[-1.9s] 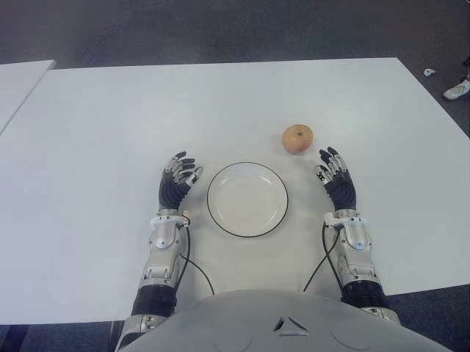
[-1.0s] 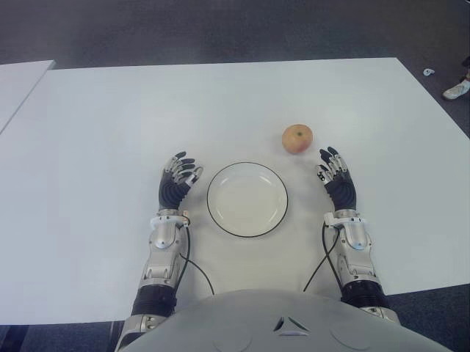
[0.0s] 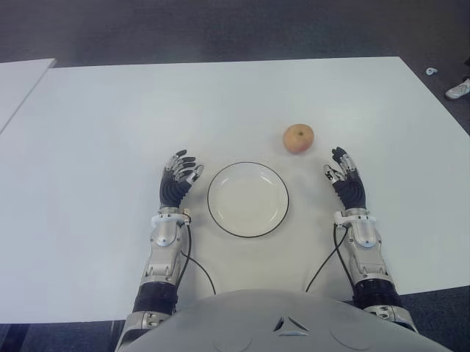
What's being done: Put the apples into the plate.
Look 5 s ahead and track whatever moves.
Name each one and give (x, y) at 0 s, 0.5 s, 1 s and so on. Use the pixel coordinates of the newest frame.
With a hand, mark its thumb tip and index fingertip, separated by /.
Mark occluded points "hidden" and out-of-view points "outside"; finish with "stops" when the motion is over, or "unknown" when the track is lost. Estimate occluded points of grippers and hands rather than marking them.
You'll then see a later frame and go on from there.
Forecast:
right robot hand: (325, 166)/(337, 147) (312, 148)/(326, 122) (297, 151)/(312, 114) (280, 143)/(288, 103) (277, 137)/(280, 101) (277, 134)/(280, 102) (274, 133)/(278, 103) (277, 130)/(283, 101) (274, 136)/(280, 108) (272, 142)/(277, 114) (271, 145)/(276, 117)

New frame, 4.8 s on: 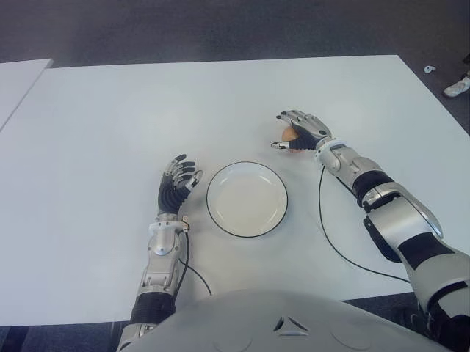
red-yellow apple: (297, 139) (297, 139) (297, 139) (298, 139) (299, 139) (300, 139) (300, 139) (300, 141) (300, 141) (300, 140) (302, 125)
left robot hand: (201, 171)/(185, 155) (200, 173)/(184, 157) (199, 175)/(183, 159) (198, 177)/(183, 161) (197, 179)/(183, 164) (197, 181)/(182, 166) (196, 182)/(182, 168) (194, 183)/(181, 169) (194, 183)/(181, 168) (195, 182)/(181, 167) (194, 178)/(183, 164)
right robot hand: (271, 145)/(276, 117) (271, 145)/(277, 117) (271, 146)/(277, 117) (272, 146)/(278, 117) (275, 147)/(282, 120) (278, 148)/(286, 123) (279, 151)/(288, 126) (279, 155)/(287, 129) (278, 156)/(287, 130) (278, 155)/(288, 129) (279, 142)/(290, 114)

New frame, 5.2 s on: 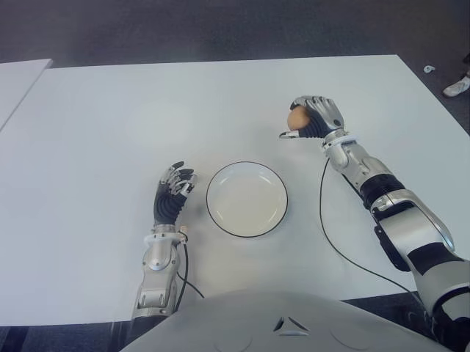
red-yellow apple: (303, 120) (292, 130) (284, 142) (268, 159) (252, 177) (240, 192) (236, 201) (236, 202) (237, 201) (239, 199) (240, 198)
right robot hand: (279, 136)/(291, 108) (271, 149)/(280, 119) (264, 162)/(270, 131) (251, 182)/(252, 148) (237, 203)/(235, 166) (227, 221)/(220, 182) (225, 231)/(216, 191) (227, 234)/(216, 195) (227, 233)/(215, 192) (229, 230)/(216, 189) (232, 227)/(216, 186)

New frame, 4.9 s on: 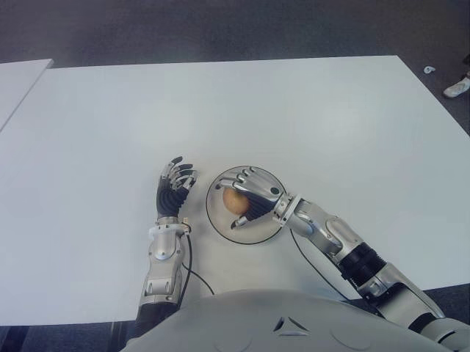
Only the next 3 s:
left robot hand: (196, 172)/(182, 158) (195, 170)/(181, 155) (195, 169)/(181, 154) (194, 169)/(181, 154) (194, 169)/(181, 154) (186, 172)/(174, 158) (181, 174)/(170, 160)
right robot hand: (231, 227)/(216, 187) (233, 227)/(216, 180) (235, 224)/(218, 172) (239, 211)/(225, 158) (256, 182)/(248, 134) (295, 170)/(295, 142) (304, 168)/(305, 148)

